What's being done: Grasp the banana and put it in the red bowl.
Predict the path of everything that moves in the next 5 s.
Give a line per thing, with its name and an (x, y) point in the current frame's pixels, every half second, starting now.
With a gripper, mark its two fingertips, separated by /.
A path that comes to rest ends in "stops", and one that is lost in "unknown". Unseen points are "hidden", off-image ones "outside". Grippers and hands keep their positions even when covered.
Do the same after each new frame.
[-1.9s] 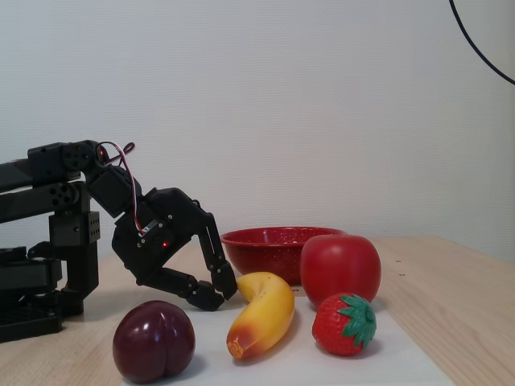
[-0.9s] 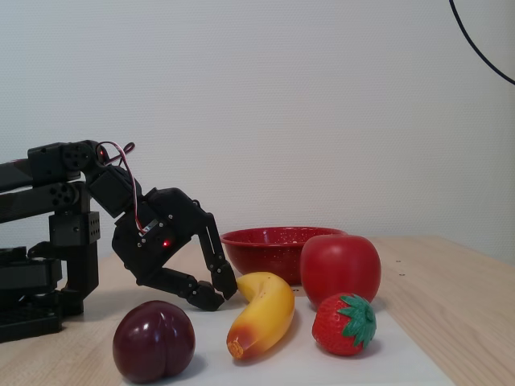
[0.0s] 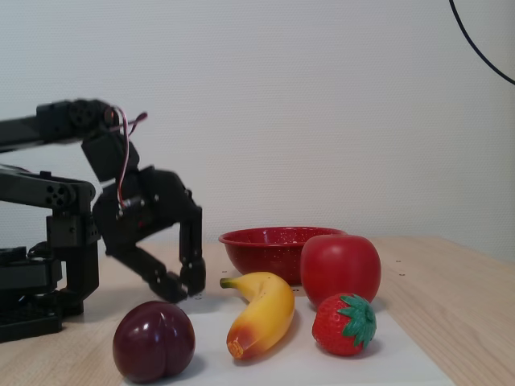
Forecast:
yellow banana: (263, 313) (263, 313) (263, 313) (263, 313) (263, 313) (263, 313) (263, 313) (256, 300) (249, 288) (241, 275) (241, 235)
black robot gripper: (179, 300)/(194, 294) (192, 253)/(208, 249) (210, 240)/(241, 234) (196, 258)/(296, 252) (230, 285)/(332, 269) (221, 309)/(323, 306) (219, 322)/(321, 319) (221, 310)/(310, 308) (223, 297)/(299, 297) (224, 285)/(288, 285) (227, 248)/(282, 242)

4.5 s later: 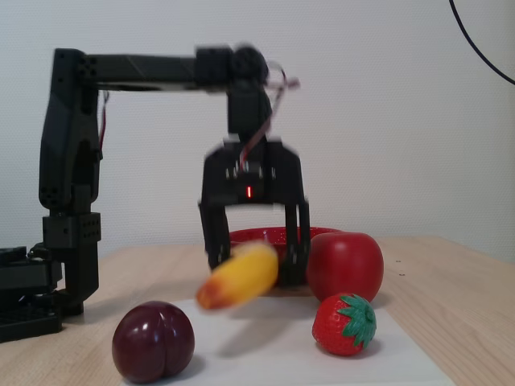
yellow banana: (241, 275) (241, 235) (240, 196) (239, 156) (274, 202) (305, 227) (322, 223) stops
black robot gripper: (224, 285)/(288, 285) (227, 248)/(282, 242) (229, 212)/(276, 199) (232, 175)/(270, 156) (251, 213)/(284, 185) (264, 230)/(290, 203) (261, 216)/(280, 200) (249, 203)/(264, 190) (237, 191)/(249, 180) (244, 229)/(254, 218) (250, 267)/(260, 257)

